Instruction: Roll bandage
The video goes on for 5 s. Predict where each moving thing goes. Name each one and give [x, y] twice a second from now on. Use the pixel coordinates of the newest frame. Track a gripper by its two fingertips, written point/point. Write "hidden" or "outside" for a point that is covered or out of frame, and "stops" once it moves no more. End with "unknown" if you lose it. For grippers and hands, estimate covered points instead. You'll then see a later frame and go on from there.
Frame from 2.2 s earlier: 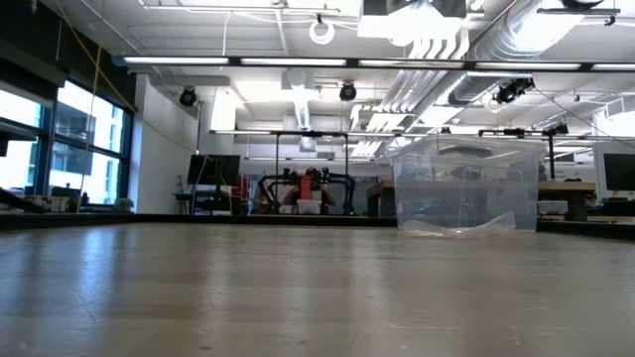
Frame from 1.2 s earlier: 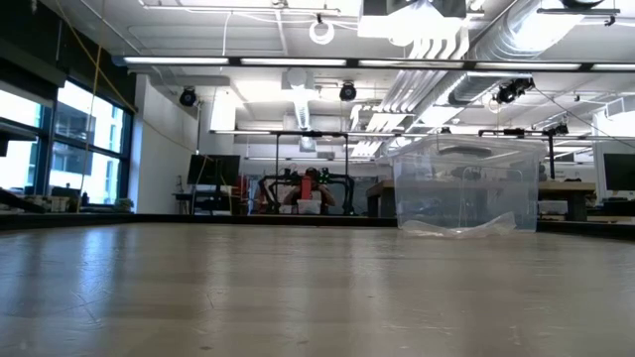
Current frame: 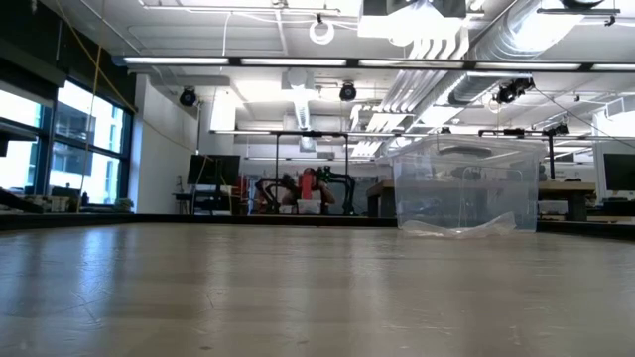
left gripper: [300, 189]/[298, 192] [301, 190]/[299, 193] [301, 190]/[299, 194] [302, 190]/[300, 194] [302, 189]/[300, 193] [302, 188]/[300, 192] [302, 188]/[300, 192] [302, 184]/[300, 188] [302, 180]/[300, 184] [301, 177]/[300, 180] [299, 173]/[299, 176]
right gripper: [308, 172]/[309, 175] [307, 171]/[308, 174] [307, 171]/[308, 174] [307, 170]/[308, 173] [307, 170]/[308, 173] [307, 170]/[308, 173] [307, 170]/[308, 173] [309, 173]/[310, 177] [311, 176]/[312, 180] [312, 179]/[313, 183] [309, 184]/[310, 188]

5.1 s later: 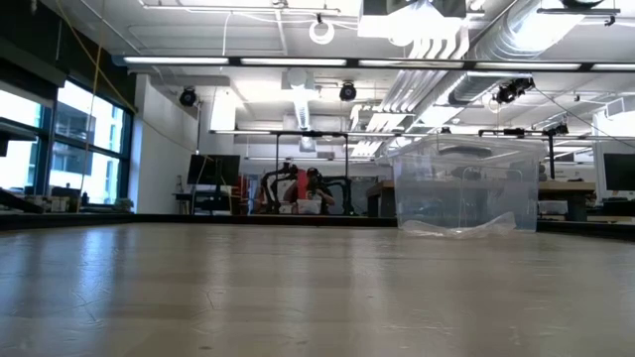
left gripper: [299, 173]/[299, 176] [298, 170]/[298, 173] [298, 170]/[298, 173] [298, 174]/[297, 177] [298, 177]/[296, 180] [298, 179]/[296, 181] [298, 180]/[296, 182] [297, 181]/[295, 183] [296, 181]/[295, 183] stops

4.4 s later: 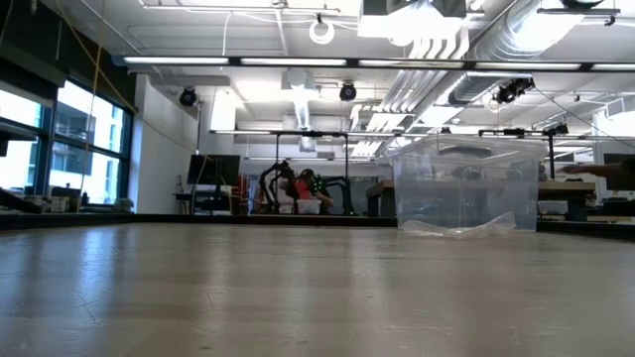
left gripper: [296, 179]/[294, 182] [296, 184]/[293, 187] [296, 192]/[293, 194] [297, 198]/[294, 200] [297, 199]/[294, 201] [298, 193]/[296, 195] [299, 179]/[298, 182] [297, 171]/[296, 174] [295, 165]/[294, 168] [290, 167]/[288, 170] [288, 171]/[286, 173]

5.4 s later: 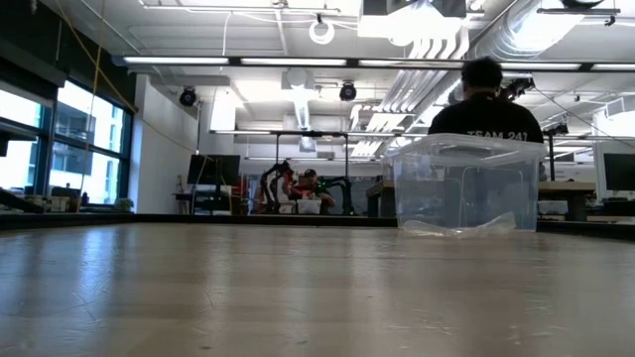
red bandage strip: [295, 188] [291, 190] [299, 185] [301, 186] [302, 186] [304, 185] [305, 184] [299, 191] [302, 196] [309, 195] [310, 195]
left gripper: [288, 177]/[285, 178] [289, 180]/[286, 182] [294, 173]/[292, 176] [296, 173]/[294, 176] [299, 174]/[297, 177] [301, 172]/[299, 175] [301, 168]/[299, 171] [297, 179]/[295, 181] [297, 181]/[294, 183] [297, 186]/[294, 188] [299, 192]/[296, 195]

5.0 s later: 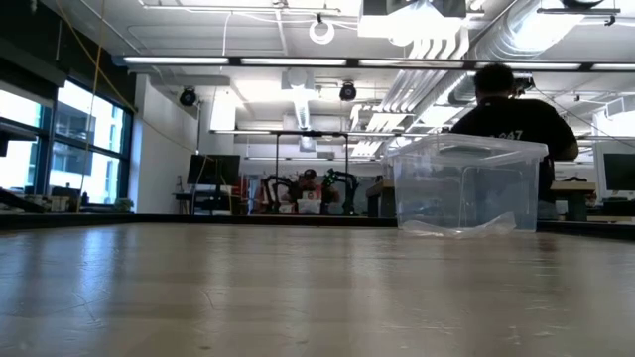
left gripper: [299, 192]/[296, 195] [298, 201]/[295, 203] [298, 203]/[295, 205] [298, 205]/[295, 207] [298, 206]/[295, 208] [298, 206]/[295, 208] [298, 205]/[295, 207] [299, 201]/[296, 204] [301, 197]/[298, 200] [301, 192]/[298, 195] [300, 189]/[298, 193]
right gripper: [322, 185]/[325, 187] [322, 185]/[325, 187] [322, 185]/[325, 187] [322, 185]/[325, 187] [322, 185]/[325, 187] [322, 185]/[325, 187] [322, 185]/[325, 187] [322, 185]/[325, 187] [322, 185]/[325, 187] [318, 183]/[320, 185] [311, 178]/[312, 181]

